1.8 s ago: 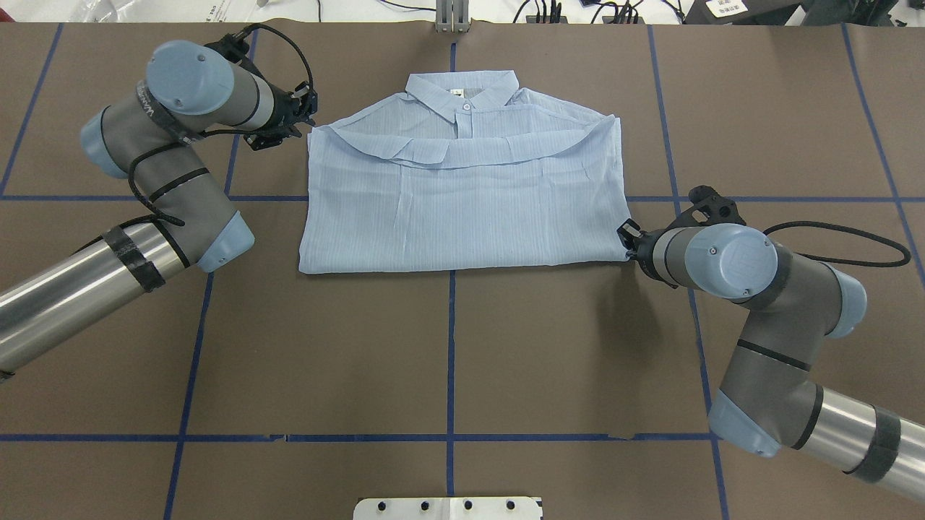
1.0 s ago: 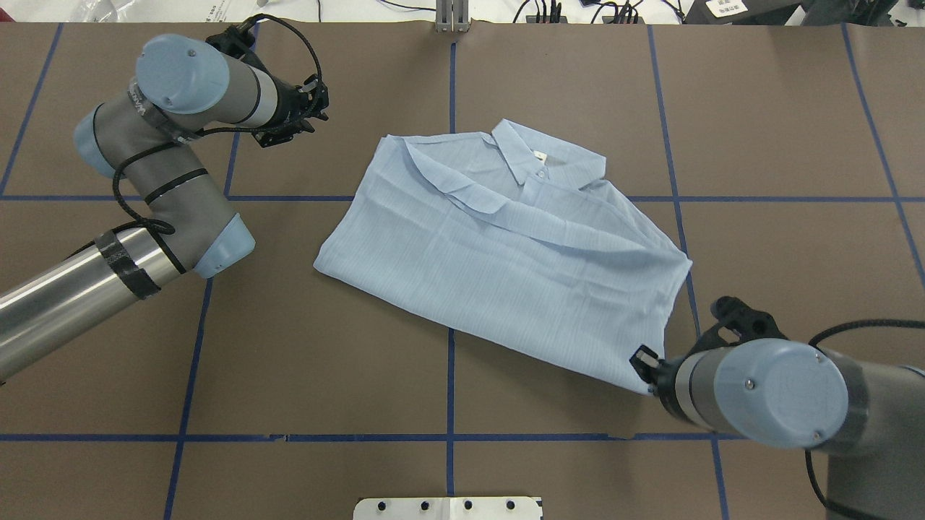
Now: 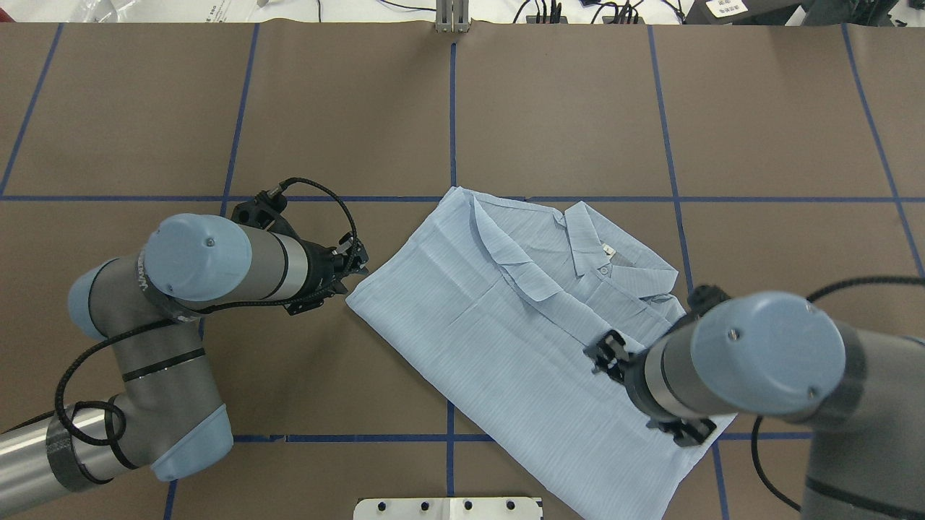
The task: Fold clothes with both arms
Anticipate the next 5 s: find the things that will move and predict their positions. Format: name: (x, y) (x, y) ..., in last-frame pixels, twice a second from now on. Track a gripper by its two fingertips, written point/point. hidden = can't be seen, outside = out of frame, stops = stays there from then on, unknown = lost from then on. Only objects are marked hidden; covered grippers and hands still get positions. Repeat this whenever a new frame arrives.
light blue collared shirt: (542, 354) (542, 354) (542, 354) (542, 354) (537, 347) (525, 332) (491, 303) (443, 264) stops
robot's left gripper: (345, 282)/(363, 265) (342, 311)/(365, 291) (349, 315)/(372, 296) (353, 323)/(375, 304) (356, 323)/(373, 309) (353, 278)/(353, 278) (326, 170)/(326, 170) (342, 107)/(343, 107) (325, 120)/(347, 111) (271, 151)/(299, 142) (241, 171)/(272, 162)
robot's right gripper: (603, 381)/(651, 428) (590, 258)/(639, 304) (586, 243)/(632, 287) (588, 243)/(634, 288) (589, 244)/(635, 288) (587, 243)/(634, 288) (586, 235)/(631, 280) (581, 233)/(627, 277) (555, 249)/(601, 289) (503, 316)/(560, 330) (480, 352)/(534, 334)

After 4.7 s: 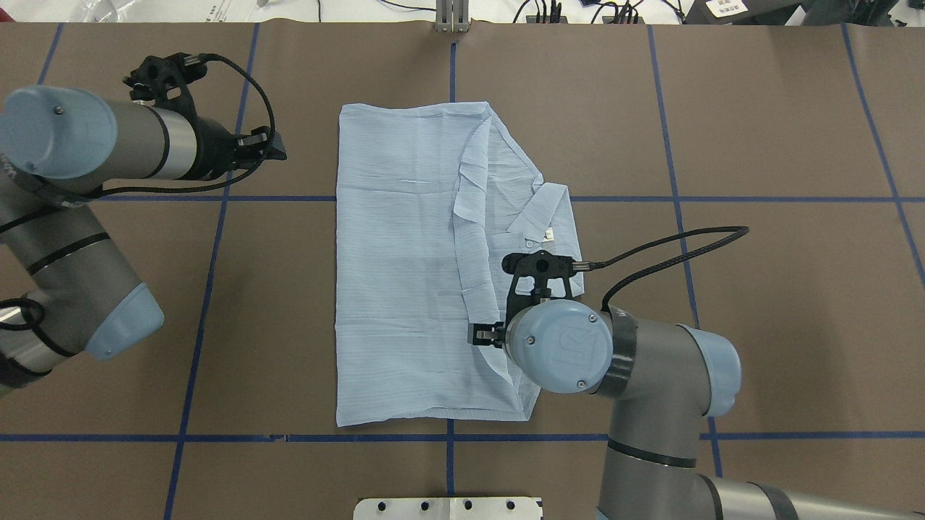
robot's left gripper: (254, 161)/(284, 152) (240, 173)/(271, 164) (241, 175)/(272, 166) (242, 175)/(273, 166) (243, 176)/(274, 167) stops
robot's right gripper: (490, 333)/(548, 335) (484, 356)/(535, 333) (495, 356)/(543, 331) (548, 354)/(595, 327) (563, 352)/(611, 323) (516, 349)/(574, 343) (486, 362)/(534, 395) (496, 363)/(535, 403) (506, 366)/(541, 402) (507, 370)/(540, 404) (507, 376)/(536, 407)

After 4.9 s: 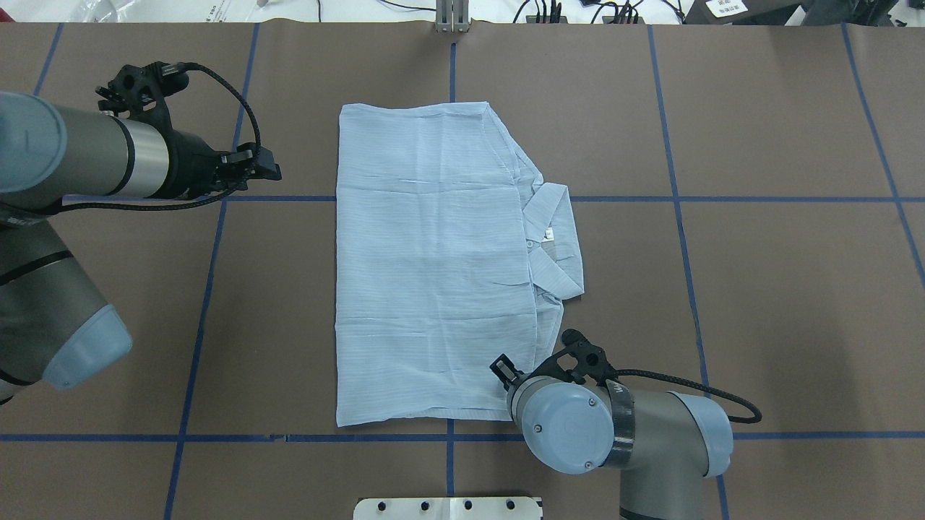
robot's left gripper: (247, 182)/(278, 172) (247, 181)/(278, 172) (247, 182)/(279, 172) (249, 183)/(280, 172) (253, 187)/(283, 175) (293, 232)/(320, 212) (331, 315)/(355, 291) (339, 392)/(363, 369) (337, 429)/(360, 406) (338, 436)/(358, 417) (338, 427)/(352, 413)
robot's right gripper: (507, 375)/(537, 407) (509, 380)/(532, 405) (511, 385)/(531, 407) (518, 395)/(527, 404) (522, 399)/(522, 400) (530, 401)/(531, 402) stops

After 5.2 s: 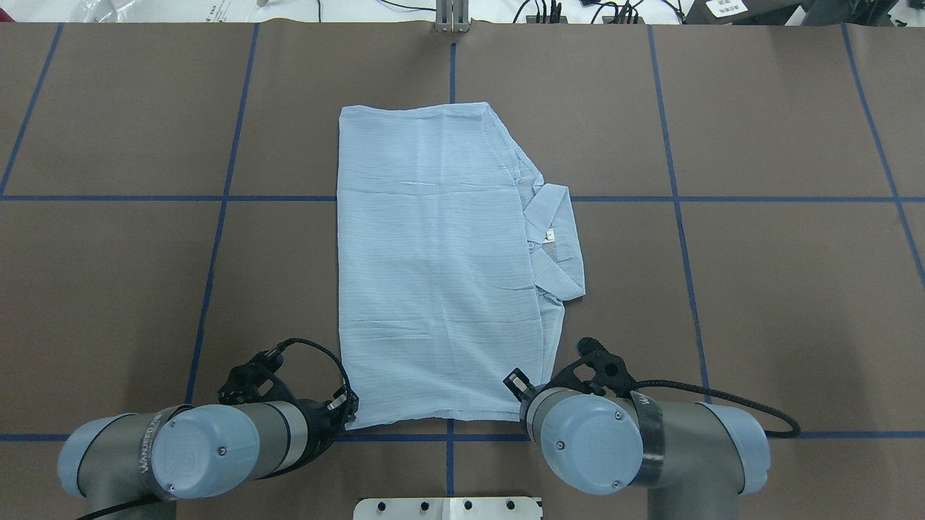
light blue collared shirt: (444, 266) (444, 266) (444, 266) (449, 276) (450, 264) (446, 241) (444, 229) (442, 220) (441, 212) (440, 205) (439, 202)
robot's left gripper: (338, 425)/(351, 413) (349, 419)/(349, 419) (352, 413)/(352, 413) (347, 408)/(347, 408) (333, 356)/(333, 356) (337, 259)/(337, 259) (335, 196)/(335, 196) (340, 153)/(340, 153) (342, 135)/(342, 135) (329, 121)/(330, 120) (304, 127)/(338, 101)
robot's right gripper: (532, 403)/(532, 403) (532, 404)/(532, 404) (531, 403)/(531, 403) (542, 399)/(542, 399) (557, 352)/(557, 352) (533, 264)/(533, 264) (508, 182)/(509, 183) (489, 135)/(489, 135) (483, 125)/(483, 126) (479, 106)/(485, 112) (476, 76)/(512, 105)

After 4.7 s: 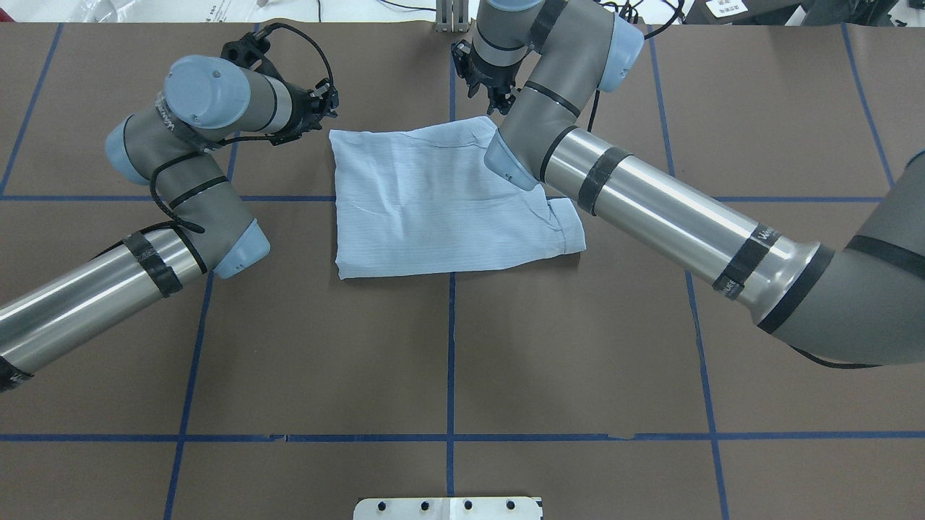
robot's left gripper: (321, 122)/(331, 114) (298, 129)/(337, 100) (234, 145)/(284, 133) (69, 146)/(127, 160) outside outside outside outside outside outside outside
robot's right gripper: (475, 95)/(491, 109) (488, 74)/(528, 104) (600, 85)/(649, 107) (796, 91)/(856, 96) outside outside outside outside outside outside outside

